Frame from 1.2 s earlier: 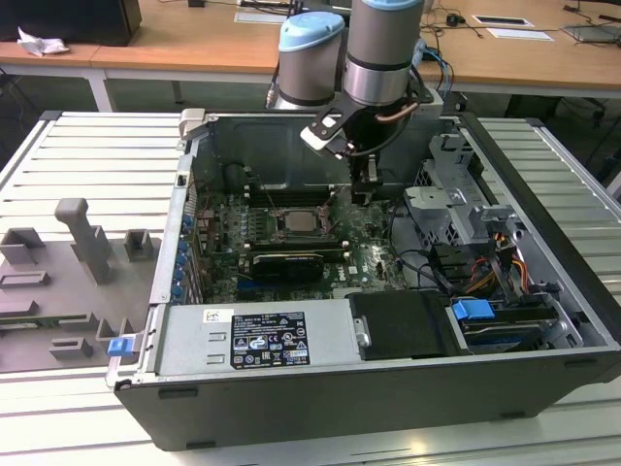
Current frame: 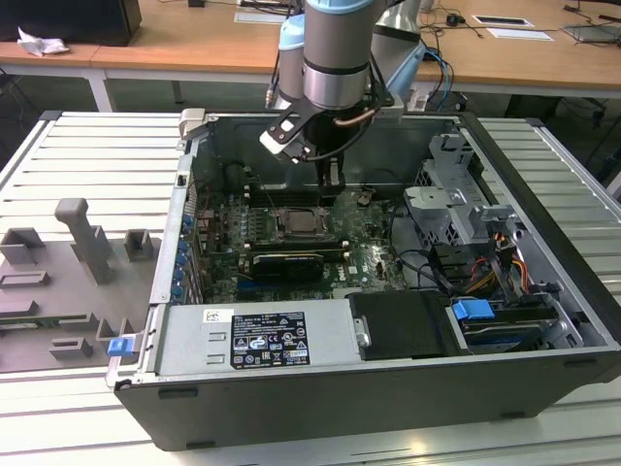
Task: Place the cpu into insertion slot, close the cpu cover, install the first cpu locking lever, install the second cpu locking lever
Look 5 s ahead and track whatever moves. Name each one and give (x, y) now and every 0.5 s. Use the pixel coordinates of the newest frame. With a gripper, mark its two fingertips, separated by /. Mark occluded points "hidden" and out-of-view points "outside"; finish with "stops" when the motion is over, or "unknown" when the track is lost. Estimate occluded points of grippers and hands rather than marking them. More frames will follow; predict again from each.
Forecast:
metal CPU socket cover: (332, 213) (324, 215) (316, 218) (308, 220) (302, 222) stops
gripper: (326, 208)/(326, 208) (320, 213)/(320, 213) (312, 213)/(312, 213) (306, 213)/(306, 213) (305, 213)/(305, 213) (304, 213)/(304, 213) (304, 212)/(304, 212) (305, 211)/(305, 211) (305, 210)/(305, 209) (305, 209)/(305, 208) (305, 205)/(305, 204)

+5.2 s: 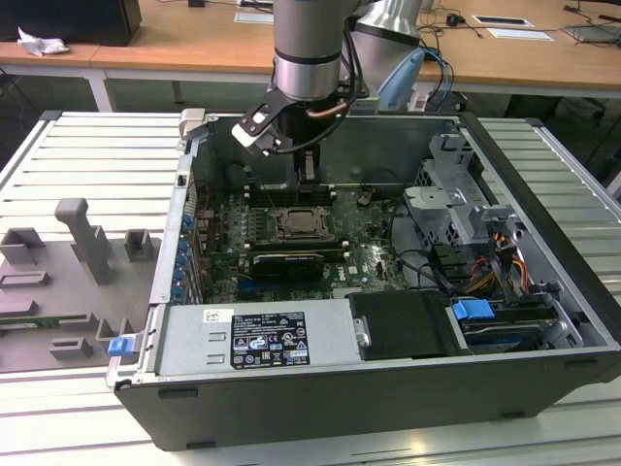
gripper: (305, 204)/(305, 204) (305, 203)/(305, 203) (305, 202)/(305, 202) (305, 201)/(305, 201) (305, 200)/(305, 200) (306, 199)/(306, 199) (306, 198)/(306, 197) (306, 196)/(306, 196) (306, 194)/(306, 193) (306, 191)/(306, 191) (306, 186)/(306, 186)

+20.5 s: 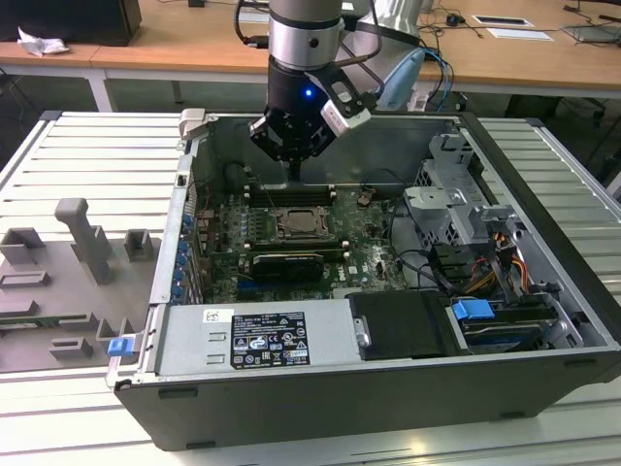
gripper: (292, 183)/(291, 183) (288, 183)/(287, 183) (287, 183)/(286, 183) (287, 184)/(286, 184) (286, 184)/(285, 184) (284, 184)/(283, 184) (282, 184)/(282, 184) (280, 184)/(280, 184) stops

